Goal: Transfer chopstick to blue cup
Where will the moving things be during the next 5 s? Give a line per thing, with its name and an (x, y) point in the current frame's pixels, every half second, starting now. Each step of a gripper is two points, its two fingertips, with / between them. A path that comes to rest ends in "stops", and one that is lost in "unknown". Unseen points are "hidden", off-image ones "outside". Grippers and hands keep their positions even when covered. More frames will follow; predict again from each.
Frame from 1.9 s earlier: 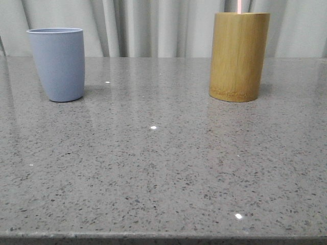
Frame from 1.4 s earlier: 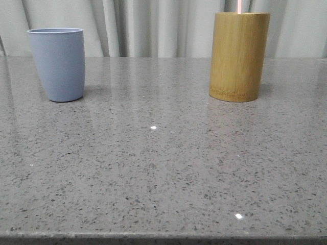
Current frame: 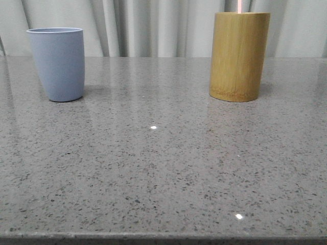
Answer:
blue cup: (59, 64) (59, 64) (59, 64) (59, 64) (59, 64) (59, 64) (57, 62) (95, 46) (142, 47) (160, 57) (162, 60)
black gripper: outside outside outside outside outside (26, 53)/(53, 45) (28, 54)/(44, 48) (69, 38)/(79, 34) (119, 40)/(128, 36) (135, 54)/(149, 48) (137, 41)/(163, 34)

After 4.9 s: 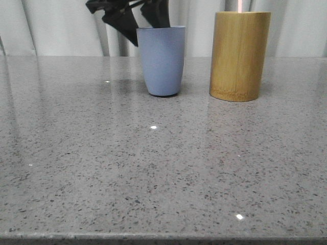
pink chopstick: (239, 24) (239, 24) (239, 24) (239, 24) (239, 24) (239, 24) (239, 24) (239, 24) (242, 23) (246, 22) (248, 15)
black gripper: (139, 47)/(165, 39) (128, 16)/(154, 13) outside outside outside outside outside outside outside outside outside

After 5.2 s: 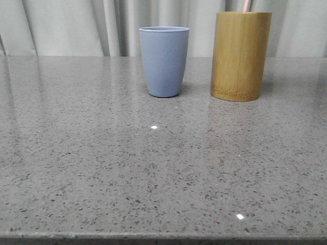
pink chopstick: (246, 5) hidden (163, 11) (163, 16) (163, 21) (163, 26) stops

